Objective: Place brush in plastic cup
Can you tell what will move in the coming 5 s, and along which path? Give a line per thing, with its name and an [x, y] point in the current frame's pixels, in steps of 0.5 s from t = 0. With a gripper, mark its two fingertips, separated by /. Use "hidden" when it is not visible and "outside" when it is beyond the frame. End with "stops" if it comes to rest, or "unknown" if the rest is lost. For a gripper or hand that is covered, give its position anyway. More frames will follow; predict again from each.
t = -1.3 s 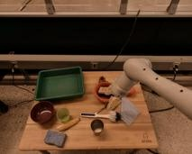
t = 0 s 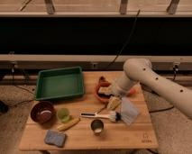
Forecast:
small metal cup: [97, 127] [97, 127] [97, 127] [98, 126] [99, 126] [100, 129] [100, 130] stops
robot's right gripper: [108, 112]/[105, 95] [108, 112]/[105, 95] [108, 111]/[105, 95] [101, 119]/[97, 103] [100, 122]/[97, 107] [104, 117]/[100, 103] [104, 114]/[100, 99] [105, 116]/[102, 101] [106, 124]/[102, 108] [105, 127]/[102, 111] [107, 127]/[104, 112]

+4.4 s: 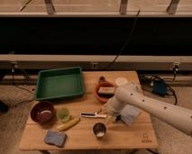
white dish brush with black grip: [103, 116] [103, 116] [103, 116] [101, 113] [100, 110] [91, 108] [78, 108] [65, 112] [58, 115] [56, 117] [56, 117]
robot's right gripper: [105, 127]/[102, 111] [107, 127]/[103, 112] [107, 125]/[105, 114] [106, 119]/[105, 117] [105, 111]/[104, 110] [97, 107]/[97, 106] [84, 107]/[83, 106] [71, 111]/[71, 110] [64, 115]/[62, 111] [66, 121]/[57, 108] [63, 122]/[53, 107]

